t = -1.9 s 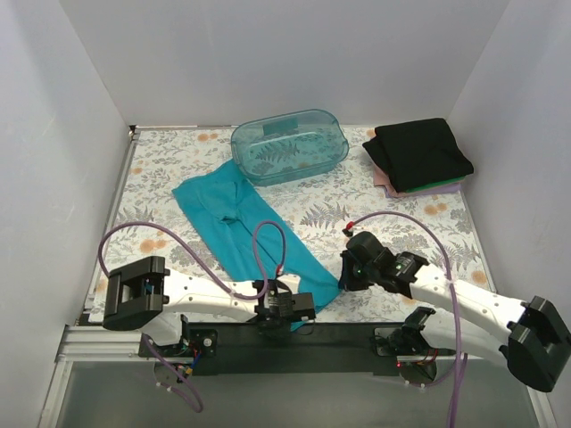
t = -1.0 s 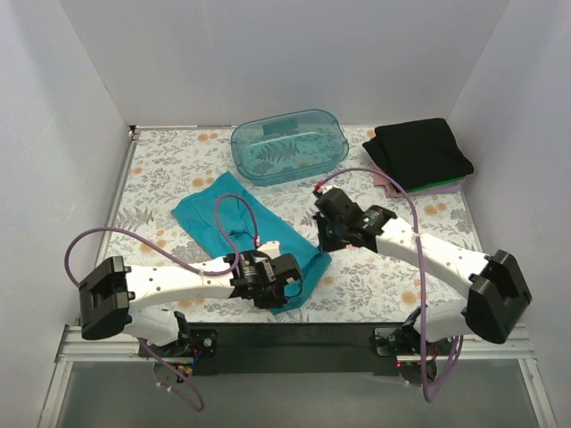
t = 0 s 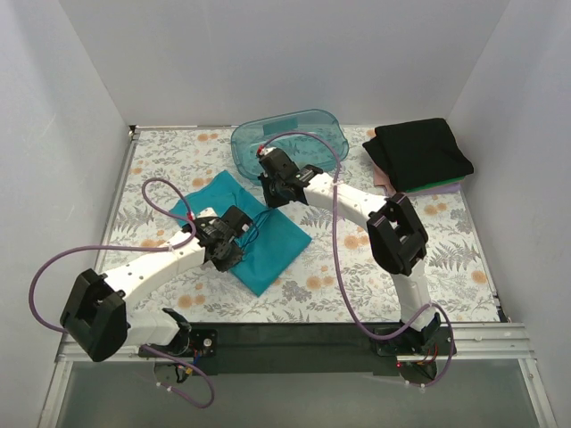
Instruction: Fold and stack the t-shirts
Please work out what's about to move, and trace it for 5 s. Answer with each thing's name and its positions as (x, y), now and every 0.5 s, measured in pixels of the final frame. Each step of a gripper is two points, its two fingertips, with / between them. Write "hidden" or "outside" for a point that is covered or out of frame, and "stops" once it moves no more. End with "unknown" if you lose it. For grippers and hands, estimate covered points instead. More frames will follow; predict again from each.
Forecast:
teal t-shirt: (243, 232) (240, 228) (240, 228) (238, 227) (236, 226) (263, 247) (292, 268) (292, 269) (277, 258) (257, 250) (239, 247)
robot's left gripper: (232, 263)/(234, 262) (216, 265)/(238, 249) (232, 268)/(258, 253) (243, 291)/(262, 284) (255, 292)/(258, 291) (276, 311)/(278, 311) (338, 337)/(340, 338) (319, 316)/(321, 316) (275, 288)/(276, 288) (234, 288)/(235, 287) (190, 295)/(217, 286)
robot's right gripper: (269, 204)/(269, 204) (258, 205)/(280, 199) (283, 235)/(308, 229) (295, 242)/(311, 242) (298, 242)/(301, 242) (322, 247)/(322, 247) (360, 253)/(360, 253) (348, 237)/(348, 237) (301, 209)/(301, 209) (254, 203)/(254, 203) (220, 208)/(233, 204)

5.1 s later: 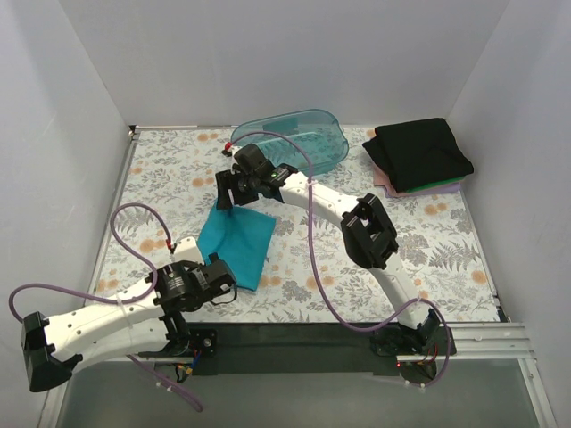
teal t-shirt: (236, 246) (236, 246) (241, 247) (251, 252) (260, 274) (260, 271) (260, 262) (260, 261) (259, 261) (257, 255) (283, 247)
robot's left gripper: (189, 294)/(219, 283) (201, 281)/(234, 267) (217, 266)/(238, 241) (217, 269)/(237, 245) (233, 255)/(254, 237) (232, 257)/(255, 238) (228, 247)/(251, 228) (203, 244)/(223, 219) (203, 259)/(225, 235) stops
robot's right gripper: (217, 208)/(234, 202) (223, 215)/(244, 207) (232, 220)/(252, 216) (259, 246)/(280, 243) (271, 292)/(295, 287) (268, 249)/(292, 248) (273, 238)/(296, 238) (283, 246)/(308, 242) (285, 260)/(308, 258) (282, 253)/(288, 253) (321, 234)/(321, 234)

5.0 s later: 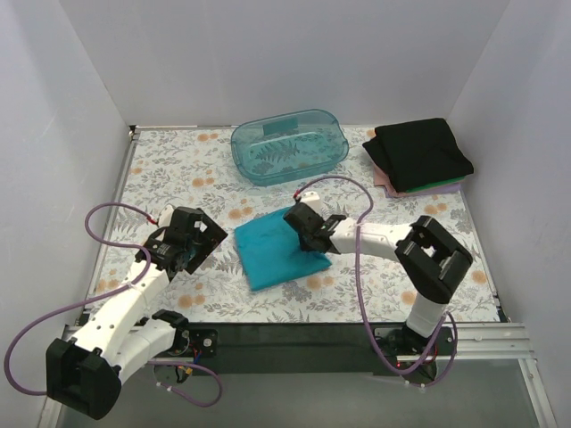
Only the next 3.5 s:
teal t-shirt: (280, 249) (342, 203) (380, 162) (402, 131) (407, 142) (412, 143) stops
robot's left gripper: (202, 258)/(225, 234) (202, 232)/(223, 208) (181, 229)/(200, 202) (177, 229)/(196, 201) (179, 231)/(198, 203) (180, 232)/(200, 204) (187, 230)/(208, 204) (193, 240)/(216, 216)
robot's right gripper: (310, 241)/(310, 241) (371, 185)/(371, 185) (397, 133)/(397, 133) (423, 104)/(423, 104) (434, 127)/(434, 127) (447, 137)/(478, 137) (417, 145)/(447, 151) (396, 210)/(425, 218)

